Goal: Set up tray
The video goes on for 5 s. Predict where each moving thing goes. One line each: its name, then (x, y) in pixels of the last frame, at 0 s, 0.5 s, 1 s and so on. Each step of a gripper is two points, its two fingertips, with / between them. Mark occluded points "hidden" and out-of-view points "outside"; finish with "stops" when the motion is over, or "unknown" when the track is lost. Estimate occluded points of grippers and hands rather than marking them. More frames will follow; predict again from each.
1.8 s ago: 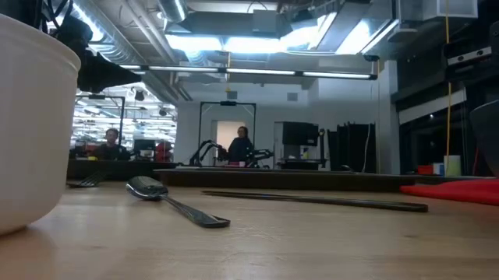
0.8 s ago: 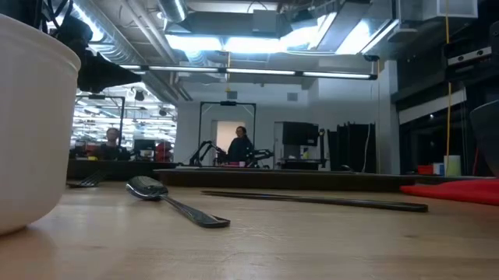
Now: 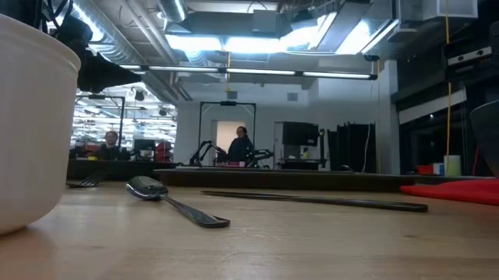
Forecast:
robot's left gripper: (141, 80)/(141, 80) (141, 80)/(141, 80) (141, 80)/(141, 80) (141, 77)/(141, 77) (140, 65)/(140, 65) (139, 48)/(139, 48) (145, 62)/(145, 62) (145, 50)/(145, 50) (146, 61)/(146, 61) (157, 48)/(157, 48) (130, 5)/(130, 5)
robot's right gripper: outside outside (481, 26)/(478, 27) (427, 45)/(426, 46) (407, 60)/(407, 61) (390, 40)/(389, 41) (389, 34)/(388, 35) (380, 42)/(380, 42) (380, 42)/(379, 43) (380, 44)/(379, 45) (380, 49)/(379, 50)

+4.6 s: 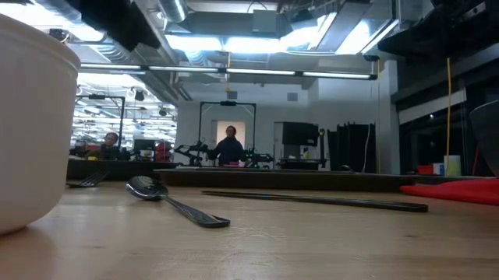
white mug: (33, 124) (33, 124) (33, 124) (33, 124) (33, 124) (33, 124) (33, 124) (35, 124) (70, 121) (125, 114) (180, 108)
robot's left gripper: (159, 42)/(158, 42) (122, 0)/outside outside outside (18, 7)/outside (15, 74)/outside (51, 98)/(31, 86) (51, 94)/(46, 92) (64, 45)/(63, 44) (165, 63)/(165, 63) (189, 93)/(188, 93)
robot's right gripper: (380, 44)/(379, 45) (377, 53)/(377, 54) (366, 60)/(366, 61) (365, 58)/(365, 59) (365, 58)/(365, 59) (365, 58)/(365, 59) (365, 59)/(365, 59) (365, 58)/(365, 59) (365, 58)/(365, 58) (356, 50)/(356, 51) (347, 59)/(347, 60)

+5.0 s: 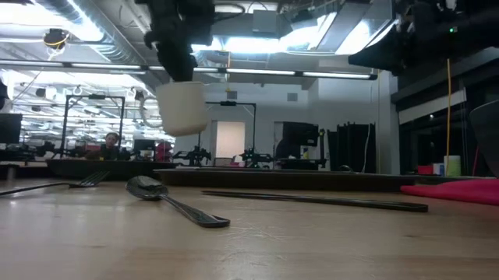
white mug: (180, 108) (199, 126) (216, 140) (223, 142) (224, 145) (222, 152) (220, 156) (222, 157) (226, 157) stops
robot's left gripper: (189, 93)/(188, 93) (209, 111)/(209, 111) (223, 124)/(223, 124) (229, 125)/(229, 125) (230, 127)/(230, 127) (228, 137)/(228, 137) (226, 144)/(226, 144) (232, 143)/(231, 143) (230, 143)/(227, 144) (232, 122)/(230, 124) (225, 82)/(224, 81)
robot's right gripper: (347, 59)/(347, 60) (339, 68)/(340, 68) (340, 80)/(340, 80) (337, 88)/(338, 89) stops

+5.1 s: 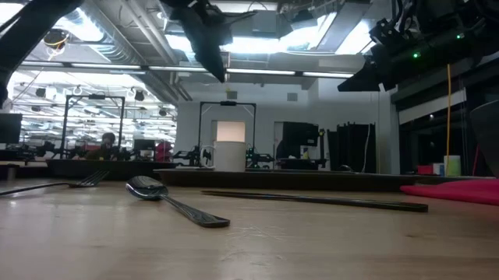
robot's left gripper: (222, 80)/(221, 79) (222, 79)/(222, 79) (233, 98)/(233, 98) (202, 93)/(202, 93) (169, 91)/(169, 91) (162, 91)/(162, 91) (134, 118)/(136, 119) (129, 143)/(130, 145) (121, 158)/(122, 161) (114, 166)/(115, 169) (113, 171)/(112, 174)
robot's right gripper: (337, 88)/(338, 89) (340, 96)/(340, 96) (345, 108)/(345, 108) (343, 103)/(343, 103) (343, 103)/(343, 103) (343, 102)/(343, 102) (343, 101)/(343, 102) (343, 100)/(343, 100) (341, 95)/(341, 96) stops

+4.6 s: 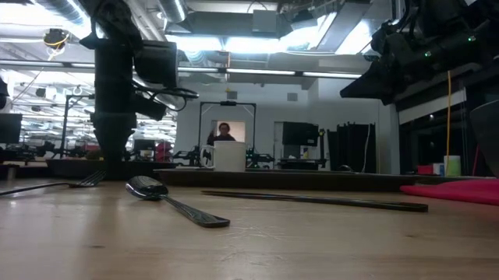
black plate: (111, 170) (114, 165) (116, 161) (125, 156) (161, 146) (197, 136) (226, 130) (228, 138) (228, 145) stops
robot's left gripper: (115, 166)/(115, 169) (112, 172)/(111, 175) (112, 172)/(112, 172) (122, 143)/(122, 144) (148, 109)/(148, 109) (175, 108)/(174, 108) (198, 131)/(197, 131) (199, 139)/(199, 139) stops

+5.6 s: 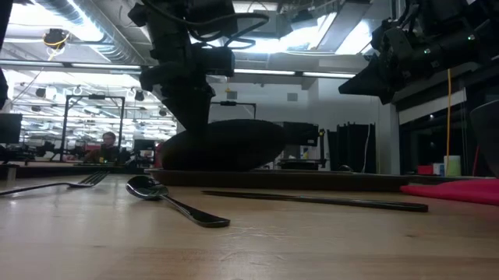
black plate: (222, 146) (226, 160) (226, 169) stops
robot's left gripper: (202, 141)/(202, 141) (204, 141)/(201, 141) (193, 136)/(188, 137) (203, 109)/(203, 109) (224, 94)/(223, 94) (224, 94)/(224, 94) (230, 86)/(230, 86) (233, 82)/(233, 82) stops
robot's right gripper: (339, 89)/(339, 90) (339, 88)/(339, 89) (339, 88)/(339, 89) (338, 71)/(337, 72) (362, 57)/(362, 58) (421, 66)/(421, 66) outside outside outside outside outside

